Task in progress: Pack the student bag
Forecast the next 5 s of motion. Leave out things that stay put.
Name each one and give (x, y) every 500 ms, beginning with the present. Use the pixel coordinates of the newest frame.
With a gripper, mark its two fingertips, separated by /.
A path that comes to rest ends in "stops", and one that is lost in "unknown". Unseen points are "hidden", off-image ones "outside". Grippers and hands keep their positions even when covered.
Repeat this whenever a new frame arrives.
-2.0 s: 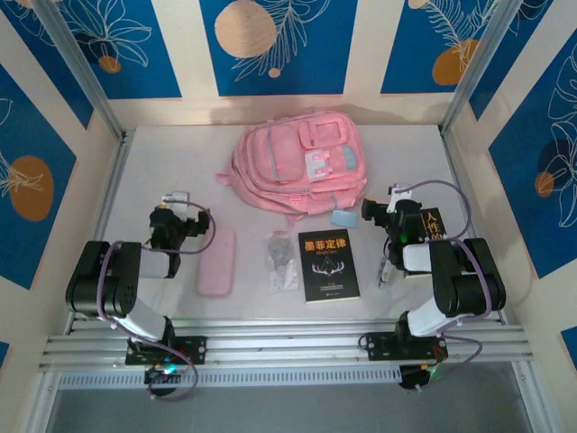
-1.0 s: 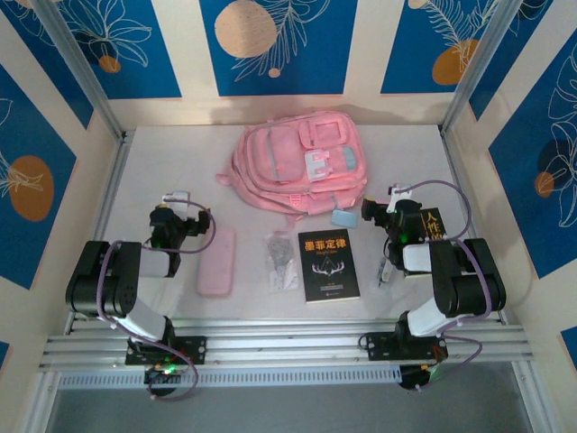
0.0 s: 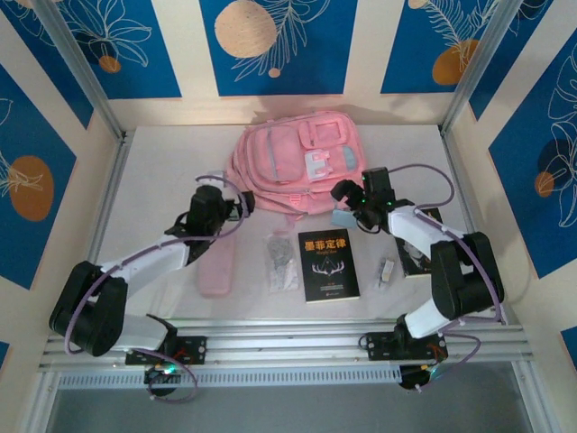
pink backpack: (298, 164) (296, 162) (294, 160) (290, 156) (284, 154) (283, 155) (285, 157) (287, 159) (289, 162) (293, 163) (296, 164)
robot's left gripper: (216, 194)/(247, 192) (236, 210)/(264, 209) (250, 214)/(276, 218) (286, 202)/(303, 210) (286, 198)/(301, 205) (293, 195)/(293, 195) (278, 207)/(278, 207) (277, 209)/(277, 209) (285, 207)/(285, 207) (291, 209)/(291, 209) (274, 208)/(274, 208)
robot's right gripper: (337, 193)/(359, 212) (331, 193)/(343, 209) (337, 192)/(337, 193) (332, 178)/(332, 178) (323, 176)/(323, 177) (322, 178)/(322, 179) (332, 180)/(332, 181) (328, 171)/(335, 181) (306, 180)/(318, 198) (296, 199)/(299, 204) (305, 201)/(306, 202)

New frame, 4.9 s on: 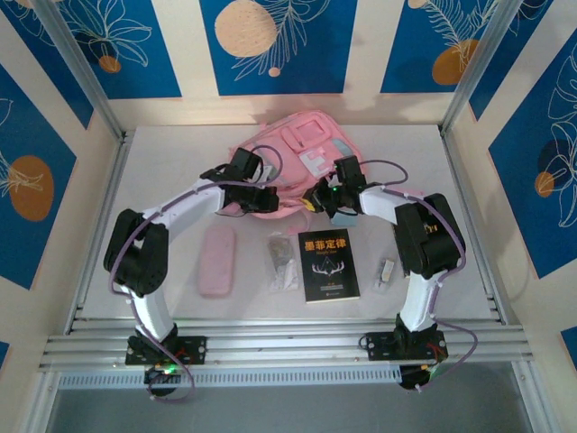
pink backpack: (296, 164) (296, 165) (297, 165) (297, 165) (304, 166) (310, 164) (313, 165) (315, 167) (312, 166) (305, 172) (299, 171)
robot's left gripper: (277, 207)/(277, 207) (280, 213)/(280, 213) (276, 214)/(284, 214) (282, 213)/(282, 213) (264, 209)/(264, 209) (276, 212)/(276, 212) (305, 209)/(305, 209) (306, 214)/(306, 214) (294, 216)/(294, 216) (292, 220)/(292, 220) (270, 219)/(270, 219)
robot's right gripper: (303, 200)/(304, 202) (306, 201)/(307, 202) (305, 201)/(306, 203) (305, 201)/(306, 202) (321, 199)/(322, 200) (325, 183)/(329, 187) (328, 186)/(344, 208) (310, 201)/(319, 216) (300, 202)/(300, 202) (312, 204)/(313, 205) (331, 199)/(332, 200)

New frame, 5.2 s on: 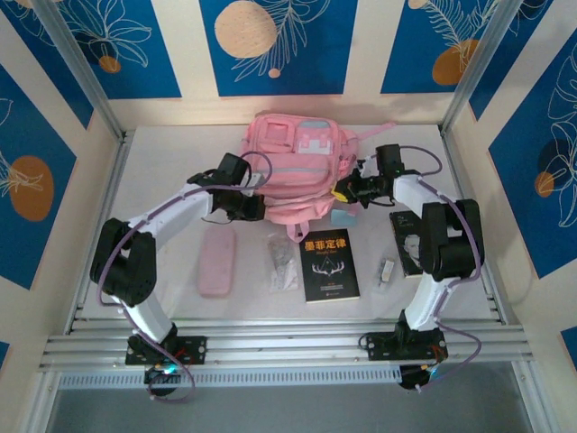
pink backpack: (298, 169) (283, 171) (279, 170) (278, 169) stops
robot's left gripper: (262, 215)/(262, 215) (288, 223)/(288, 223) (302, 211)/(302, 211) (291, 224)/(291, 224) (250, 219)/(250, 219) (225, 196)/(225, 196) (208, 183)/(221, 181) (241, 209)/(256, 205) (288, 241)/(302, 239) (295, 255)/(308, 253) (302, 254)/(311, 253)
robot's right gripper: (333, 192)/(333, 192) (334, 168)/(345, 183) (319, 189)/(333, 210) (317, 207)/(317, 207) (319, 210)/(320, 211) (314, 207)/(314, 208) (298, 197)/(306, 207) (318, 202)/(340, 216) (337, 254)/(362, 267) (330, 258)/(352, 269) (335, 263)/(355, 273)

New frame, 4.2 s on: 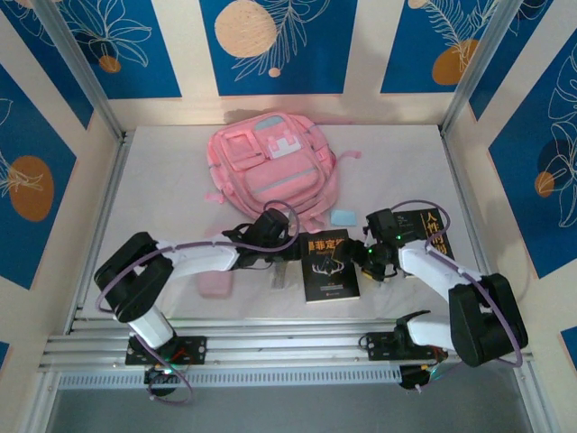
black book with antlers: (328, 265) (328, 265) (328, 265) (328, 263) (328, 254) (326, 245) (322, 233) (316, 220) (310, 211) (301, 196) (292, 180)
robot's left gripper: (293, 250)/(307, 249) (299, 255)/(309, 254) (303, 254)/(312, 253) (304, 253)/(313, 252) (303, 253)/(313, 252) (286, 224)/(304, 220) (290, 224)/(304, 215) (295, 221)/(305, 211) (297, 215)/(298, 213) (284, 192)/(286, 191) (281, 182)/(283, 180)
robot's right gripper: (337, 259)/(361, 271) (332, 257)/(352, 267) (335, 266)/(356, 276) (334, 259)/(348, 266) (341, 258)/(343, 259) (339, 234)/(340, 235) (335, 222)/(336, 223) (331, 214)/(332, 215) (330, 215)/(332, 217) (311, 215)/(326, 235) (292, 209)/(302, 233)

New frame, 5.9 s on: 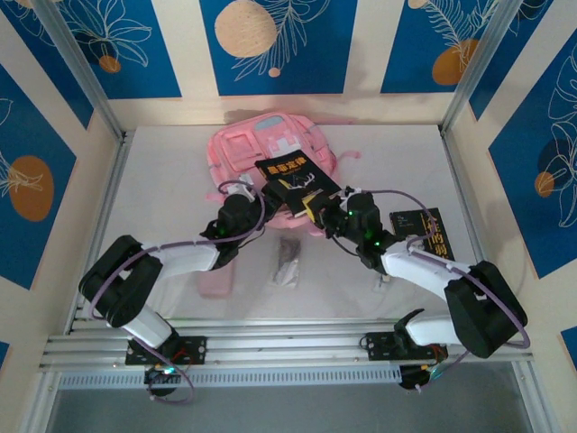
black book with antlers: (298, 182) (338, 184) (381, 181) (375, 185) (375, 186) (374, 188) (374, 189) (372, 190) (360, 188) (306, 179) (273, 173)
robot's left gripper: (282, 194)/(288, 185) (287, 187)/(303, 184) (290, 194)/(308, 201) (286, 193)/(303, 203) (282, 189)/(298, 198) (281, 189)/(297, 199) (289, 194)/(289, 194) (287, 175)/(287, 175) (278, 152)/(278, 152) (282, 150)/(282, 150) (276, 149)/(276, 149)
robot's right gripper: (306, 201)/(307, 203) (357, 195)/(358, 198) (384, 202)/(384, 204) (380, 206)/(381, 208) (380, 206)/(380, 209) (379, 208)/(380, 211) (379, 208)/(379, 211) (381, 208)/(381, 210) (368, 210)/(369, 212) (315, 194)/(316, 196) (273, 175)/(274, 177)

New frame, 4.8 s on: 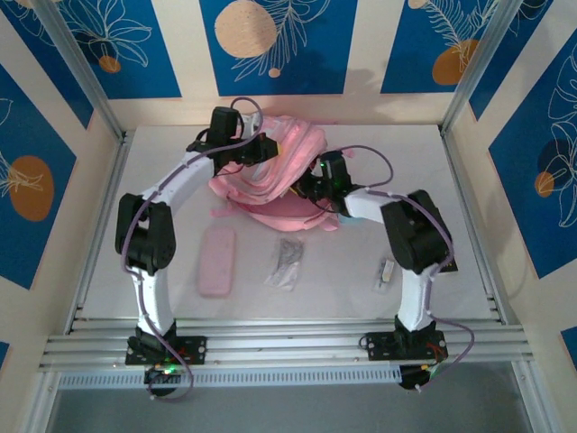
pink backpack: (272, 171) (268, 170) (261, 170) (250, 171) stops
black book with portrait: (423, 242) (423, 242) (423, 242) (423, 242) (423, 242) (398, 233) (386, 229) (381, 226) (367, 217) (364, 216) (362, 215)
small light blue box: (350, 216) (350, 216) (350, 216) (350, 216) (350, 216) (349, 216) (347, 215) (343, 212) (329, 207) (327, 206) (325, 205)
small wrapped white stationery item: (385, 272) (385, 272) (385, 272) (385, 272) (385, 272) (368, 270) (361, 269) stops
robot's left gripper: (280, 150)/(280, 150) (272, 148)/(272, 148) (266, 150)/(266, 150) (252, 175)/(260, 173) (249, 196)/(272, 188) (267, 198)/(287, 190) (275, 201)/(294, 193) (279, 203)/(297, 196) (283, 206)/(300, 200) (294, 214)/(311, 208) (297, 214)/(313, 207)
robot's right gripper: (285, 180)/(286, 182) (273, 169)/(282, 180) (306, 166)/(316, 180) (407, 174)/(427, 195) (448, 214)/(458, 243) (423, 223)/(437, 251) (396, 219)/(415, 243) (393, 224)/(405, 237) (391, 217)/(391, 217) (379, 209)/(384, 213) (372, 210)/(372, 211)

